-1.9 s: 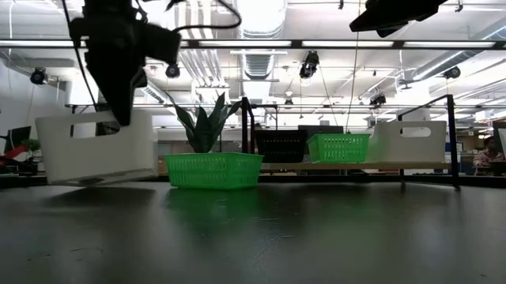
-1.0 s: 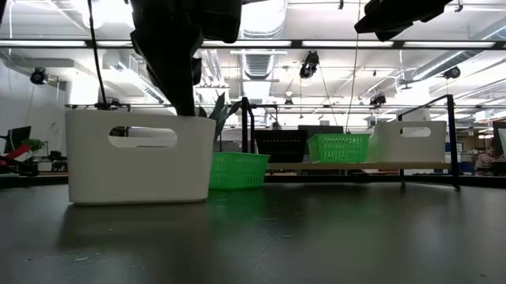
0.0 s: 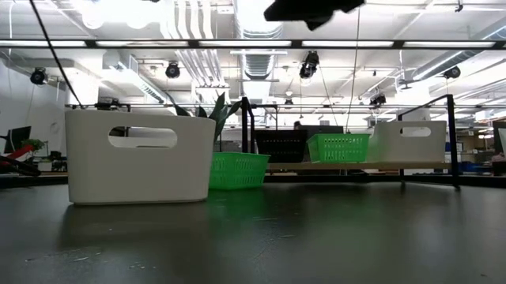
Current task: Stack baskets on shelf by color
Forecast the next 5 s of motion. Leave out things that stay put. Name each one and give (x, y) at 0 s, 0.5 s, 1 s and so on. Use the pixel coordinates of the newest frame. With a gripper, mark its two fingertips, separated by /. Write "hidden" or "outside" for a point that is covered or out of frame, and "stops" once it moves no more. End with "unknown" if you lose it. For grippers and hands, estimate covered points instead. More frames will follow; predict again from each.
white plastic bin with handle slots: (140, 157) (140, 157) (140, 157) (140, 157) (151, 130) (245, 66) (310, 26) (340, 26) (377, 51) (396, 77) (399, 88)
right gripper: (264, 13)/(268, 21) (190, 30)/(196, 45) (140, 90)/(155, 100) (137, 132)/(145, 134) (158, 96)/(163, 98) outside outside outside (395, 33)/(394, 32) (401, 53)/(399, 51) (405, 72)/(402, 70)

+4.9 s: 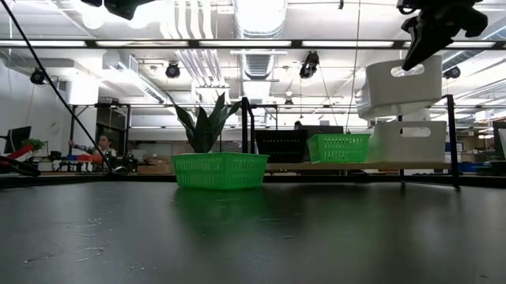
white plastic bin with handle slots: (399, 88) (397, 92) (395, 100) (395, 101) (393, 102) (394, 103) (395, 104) (395, 104) (400, 108) (404, 112) (404, 116)
right gripper: (405, 70)/(402, 68) (404, 79)/(402, 77) (402, 87)/(399, 84) (402, 88)/(399, 85) (402, 89)/(399, 87) (402, 89)/(400, 87) (403, 89)/(400, 87) (404, 90)/(401, 87) (405, 90)/(402, 88) (408, 92)/(404, 89) (412, 95)/(408, 93)

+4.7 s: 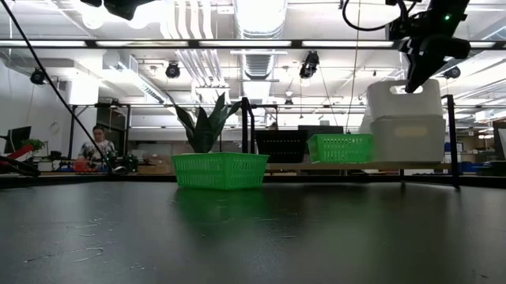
white plastic bin with handle slots: (404, 112) (405, 118) (405, 125) (406, 131) stops
right gripper: (410, 93)/(406, 90) (413, 97)/(409, 95) (416, 100)/(412, 99) (420, 104)/(416, 104) (433, 121)/(430, 119) (402, 94)/(401, 94) (371, 67)/(372, 68) (331, 55)/(333, 58) (285, 70)/(289, 74) (271, 102)/(273, 104) (260, 133)/(254, 126)

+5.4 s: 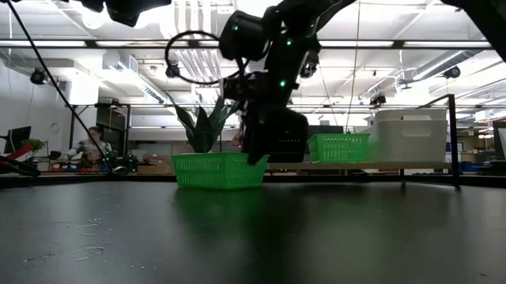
green perforated basket: (221, 170) (249, 131) (278, 92) (309, 74) (327, 98) (335, 115) (335, 123) (336, 124) (336, 126) (337, 135) (338, 143)
right gripper: (251, 165)/(244, 155) (273, 123)/(268, 116) (294, 82)/(291, 78) (317, 67)/(315, 65) (333, 92)/(331, 90) (340, 110)/(338, 108) (341, 121)/(339, 119) (342, 122)/(340, 120) (342, 122)/(340, 120) (344, 121)/(342, 119) (347, 119)/(343, 118)

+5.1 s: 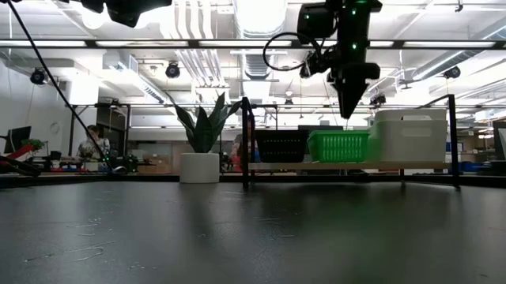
green perforated basket: hidden hidden hidden hidden hidden hidden hidden hidden (59, 162) (164, 161) (175, 170)
left gripper: outside outside outside (210, 9)/(207, 12) outside outside outside outside (43, 137)/(49, 134) (158, 143)/(164, 140) (182, 122)/(192, 118)
right gripper: (347, 119)/(343, 118) (332, 89)/(330, 87) (305, 49)/(308, 53) (302, 31)/(305, 35) outside (315, 3)/(318, 7) (315, 3)/(318, 7) (315, 3)/(318, 7) (315, 3)/(318, 7) (314, 4)/(317, 9) (308, 15)/(311, 21)

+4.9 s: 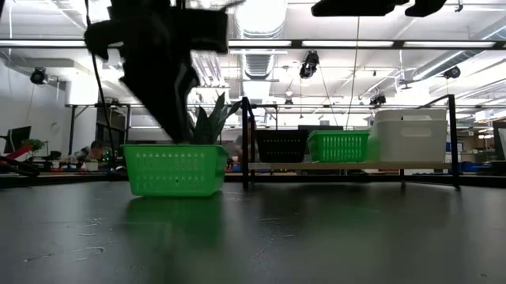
green perforated basket: (175, 170) (175, 170) (175, 170) (175, 170) (175, 170) (175, 170) (216, 136) (257, 102) (293, 79) (310, 98) (326, 118)
left gripper: (178, 145)/(190, 142) (200, 28)/(202, 24) (176, 24)/(176, 25) (157, 24)/(155, 28) (157, 25)/(155, 29) (157, 25)/(155, 29) (157, 23)/(155, 27) stops
right gripper: (311, 9)/(315, 15) (293, 37)/(298, 44) (221, 78)/(232, 85) (164, 128)/(179, 131) (162, 149)/(179, 149) (157, 154)/(161, 153) (204, 114)/(206, 112) (251, 74)/(251, 72) (292, 47)/(290, 45) (307, 75)/(306, 72) (323, 102)/(321, 100)

